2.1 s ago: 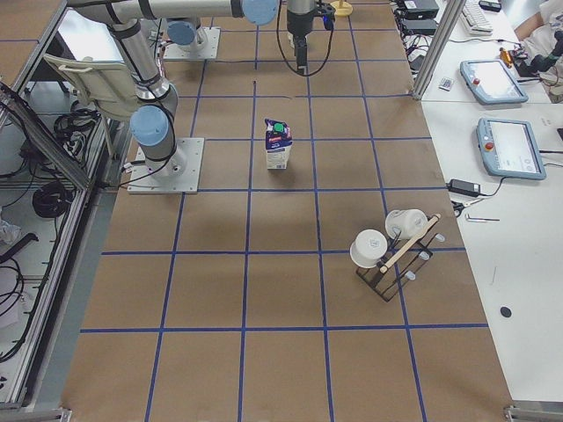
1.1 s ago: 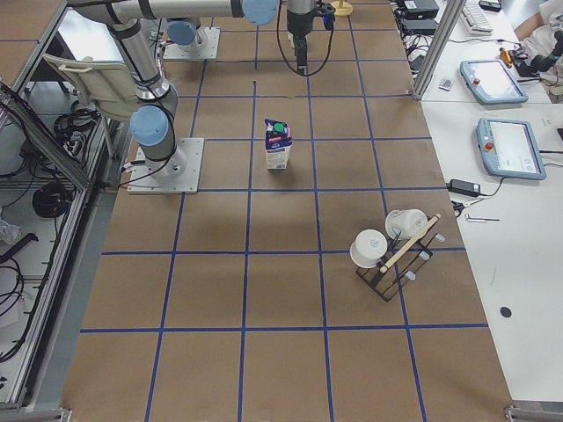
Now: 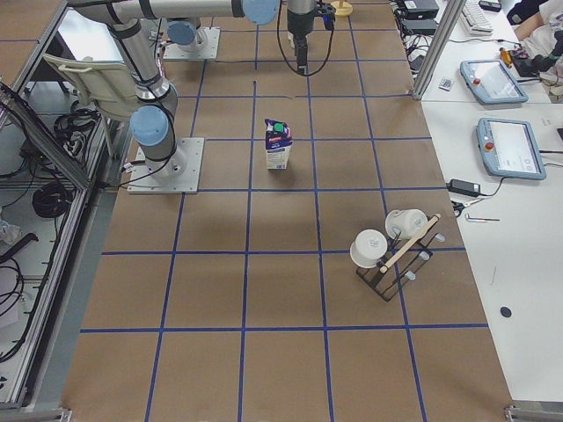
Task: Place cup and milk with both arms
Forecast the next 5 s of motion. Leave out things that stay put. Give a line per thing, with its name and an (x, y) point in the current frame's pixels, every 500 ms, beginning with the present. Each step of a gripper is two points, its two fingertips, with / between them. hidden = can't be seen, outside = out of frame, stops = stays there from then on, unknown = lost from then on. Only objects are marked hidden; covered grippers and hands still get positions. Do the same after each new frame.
blue and white milk carton: (278, 145) (278, 145) (278, 145) (278, 145) (278, 145) (278, 145) (278, 145) (278, 146) (284, 141) (294, 135) (298, 130)
left gripper: (302, 74)/(302, 69) (302, 85)/(303, 79) (298, 100)/(299, 94) (287, 118)/(290, 112) (281, 128)/(285, 120) (274, 137)/(279, 128) (271, 141)/(277, 132) (274, 138)/(278, 131) (280, 130)/(283, 124) (288, 120)/(291, 115) (292, 114)/(296, 109)

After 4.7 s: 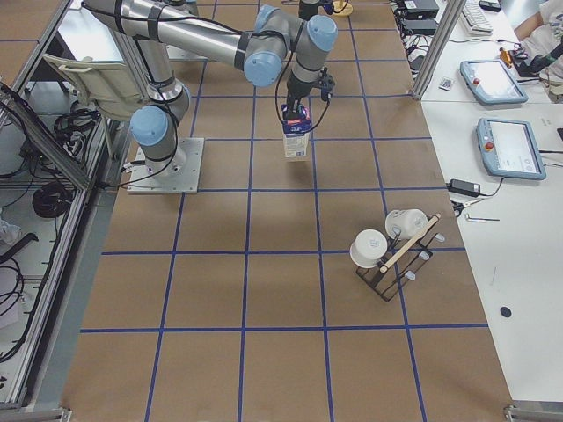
blue and white milk carton: (296, 133) (299, 129) (302, 125) (304, 121) (304, 115) (302, 108) (300, 102) (298, 96) (294, 91) stops
left gripper: (290, 117)/(294, 112) (293, 113)/(296, 107) (296, 108)/(299, 103) (299, 104)/(301, 99) (298, 97)/(300, 92) (297, 91)/(299, 86) (295, 85)/(298, 80) (294, 79)/(296, 75) (290, 76)/(293, 71) (296, 78)/(298, 73) (301, 80)/(303, 75)

